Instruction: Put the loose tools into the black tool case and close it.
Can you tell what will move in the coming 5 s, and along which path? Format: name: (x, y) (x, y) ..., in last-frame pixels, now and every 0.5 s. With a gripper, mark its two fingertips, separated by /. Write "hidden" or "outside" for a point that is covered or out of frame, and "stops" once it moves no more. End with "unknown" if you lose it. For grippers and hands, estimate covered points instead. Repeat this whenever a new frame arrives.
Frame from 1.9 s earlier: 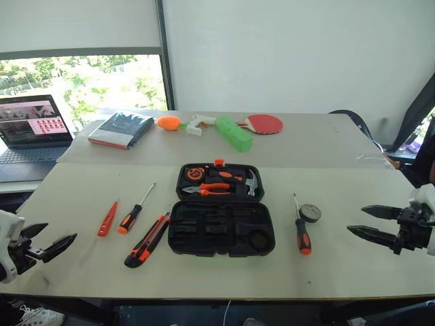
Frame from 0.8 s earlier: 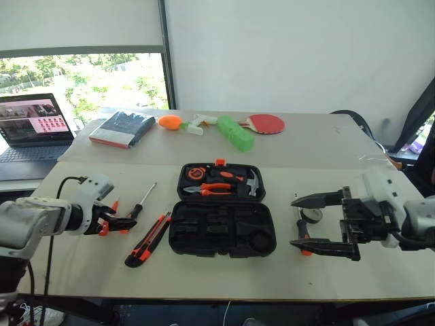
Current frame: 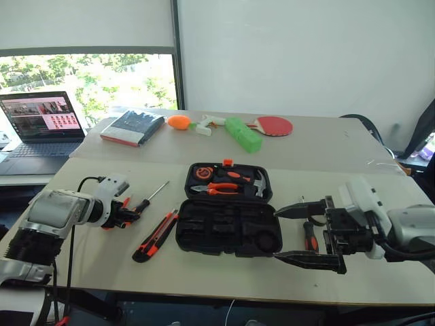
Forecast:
black and orange screwdriver: (143, 205) (184, 175) (200, 189) (216, 204) (219, 206) (218, 206) (220, 206) (218, 205) (220, 205) stops
left gripper: (135, 215)/(140, 217) (176, 177)/(179, 183) (191, 189)/(192, 196) (206, 201)/(205, 208) (213, 199)/(211, 205) (221, 204)/(218, 208) (226, 207)/(223, 210) (224, 205)/(221, 208) (225, 204)/(222, 207) stops
right gripper: (273, 215)/(273, 255) (286, 214)/(279, 245) (291, 214)/(282, 245) (297, 215)/(285, 245) (298, 214)/(285, 243) (298, 214)/(284, 243) (298, 215)/(284, 244) (298, 216)/(284, 244) stops

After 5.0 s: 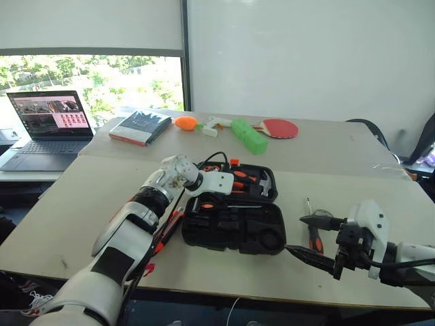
black and orange screwdriver: (313, 232) (315, 233) (315, 233) (312, 231) (312, 231) (305, 227) (309, 192) (250, 204) (246, 213) stops
left gripper: (228, 205)/(225, 209) (227, 201)/(225, 206) (217, 179)/(218, 196) (211, 164)/(212, 191) (216, 174)/(210, 205) (214, 177)/(206, 207) (215, 166)/(209, 198) (185, 177)/(180, 209) (184, 179)/(180, 211) (186, 178)/(182, 210) (187, 177)/(184, 209)
right gripper: (299, 219)/(283, 247) (310, 220)/(292, 245) (350, 231)/(324, 249) (389, 256)/(355, 267) (344, 244)/(315, 250) (320, 239)/(304, 241) (324, 206)/(310, 209) (264, 202)/(264, 213) (259, 207)/(259, 218) (257, 198)/(253, 214) (246, 207)/(243, 214)

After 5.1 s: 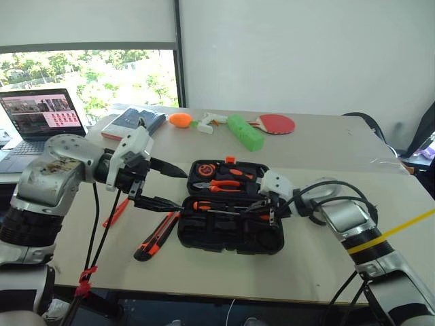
orange voltage tester pen: (117, 213) (115, 213) (113, 213) (115, 212) (119, 210) (120, 209) (119, 209) (122, 201) (148, 198) (198, 213) (209, 216)
left gripper: (188, 177)/(184, 209) (188, 179)/(186, 211) (189, 181)/(188, 213) (110, 208)/(124, 230) (85, 204)/(106, 220) (111, 205)/(122, 213) (118, 208)/(122, 213) (121, 201)/(125, 205) (146, 196)/(149, 201) (195, 210)/(194, 216) (206, 213)/(203, 219)
right gripper: (243, 210)/(241, 214) (240, 211)/(239, 215) (237, 211)/(237, 216) (245, 182)/(240, 209) (239, 177)/(232, 209) (236, 185)/(224, 219) (240, 187)/(225, 219) (249, 191)/(234, 222) (259, 203)/(246, 234) (267, 213)/(252, 243) (269, 213)/(253, 241)

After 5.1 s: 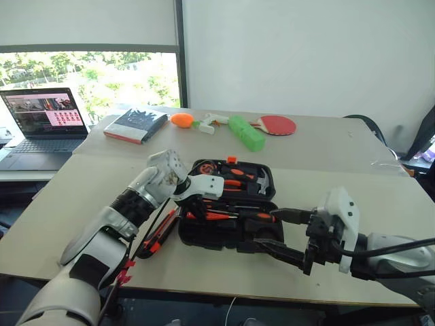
left gripper: (206, 213)/(203, 219) (201, 207)/(195, 216) (208, 211)/(204, 216) (210, 206)/(207, 209) (211, 208)/(207, 211) (211, 211)/(208, 214) (211, 212)/(208, 215) (177, 197)/(179, 209) (144, 188)/(153, 207) (150, 215)/(164, 230) (158, 233)/(171, 247)
right gripper: (269, 213)/(254, 240) (269, 211)/(253, 236) (269, 210)/(252, 235) (269, 209)/(252, 234) (269, 209)/(252, 233) (271, 208)/(253, 231) (271, 207)/(253, 231) (268, 202)/(251, 226) (265, 198)/(250, 222) (262, 200)/(247, 225) (262, 208)/(246, 232)

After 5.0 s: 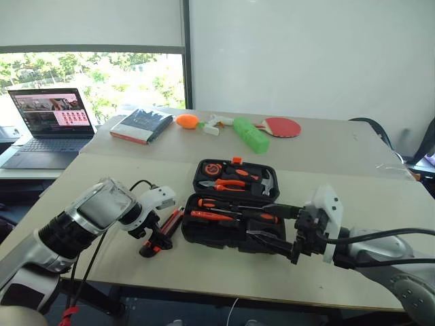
black and orange utility knife: (162, 232) (169, 204) (185, 179) (220, 227) (223, 232) (222, 233) (222, 233) (224, 233) (223, 234) (222, 233) (218, 232)
left gripper: (158, 233)/(171, 247) (164, 205)/(171, 214) (178, 178)/(180, 188) (207, 225)/(204, 234) (214, 227)/(210, 235) (219, 223)/(215, 229) (222, 222)/(219, 226) (225, 226)/(221, 229) (225, 216)/(222, 221) (215, 180)/(216, 195) (195, 160)/(194, 184)
right gripper: (262, 208)/(246, 232) (263, 208)/(247, 234) (265, 213)/(250, 241) (268, 225)/(255, 255) (270, 223)/(255, 252) (269, 223)/(254, 251) (269, 222)/(254, 250) (269, 223)/(255, 251) (279, 224)/(264, 249) (339, 225)/(317, 240) (389, 223)/(363, 238)

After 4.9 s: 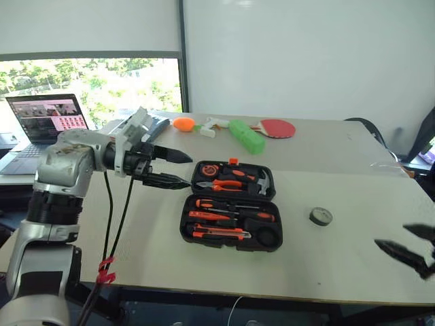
black electrical tape roll: (321, 217) (328, 219) (328, 218) (276, 223) (276, 230) (275, 230) (273, 231) (273, 235) (273, 238) stops
left gripper: (193, 161)/(192, 185) (200, 156)/(202, 183) (198, 158)/(199, 187) (205, 173)/(200, 204) (205, 174)/(201, 206) (205, 174)/(201, 205) (205, 173)/(200, 203) (206, 173)/(201, 202) (206, 173)/(201, 202) (205, 175)/(201, 205) (178, 188)/(181, 203)
right gripper: (402, 226)/(374, 240) (336, 211)/(317, 228) (322, 214)/(318, 223) (272, 222)/(264, 236) (271, 225)/(267, 244) (268, 226)/(268, 252) (269, 233)/(268, 255) (272, 237)/(269, 250) (274, 238)/(271, 248) (274, 230)/(271, 249) (296, 219)/(291, 227)

